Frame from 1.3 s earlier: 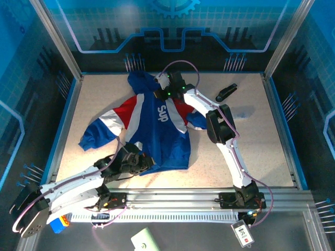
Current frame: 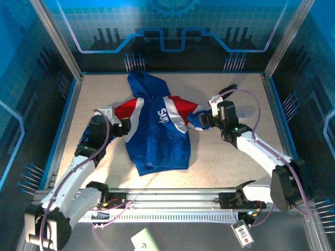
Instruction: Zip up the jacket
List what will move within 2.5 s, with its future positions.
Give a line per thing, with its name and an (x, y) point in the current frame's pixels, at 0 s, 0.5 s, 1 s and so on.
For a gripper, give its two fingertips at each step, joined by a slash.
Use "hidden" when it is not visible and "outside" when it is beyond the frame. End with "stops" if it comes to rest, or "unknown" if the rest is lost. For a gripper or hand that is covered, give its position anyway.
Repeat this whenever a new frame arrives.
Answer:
robot's left gripper: (107, 120)/(126, 119) (103, 127)/(121, 125) (106, 120)/(124, 119) (106, 118)/(123, 117) (108, 117)/(125, 116) (108, 117)/(125, 116)
robot's right gripper: (203, 114)/(222, 108) (218, 126)/(237, 124) (218, 121)/(236, 120) (218, 124)/(237, 122) (216, 115)/(234, 112) (216, 116)/(233, 114)

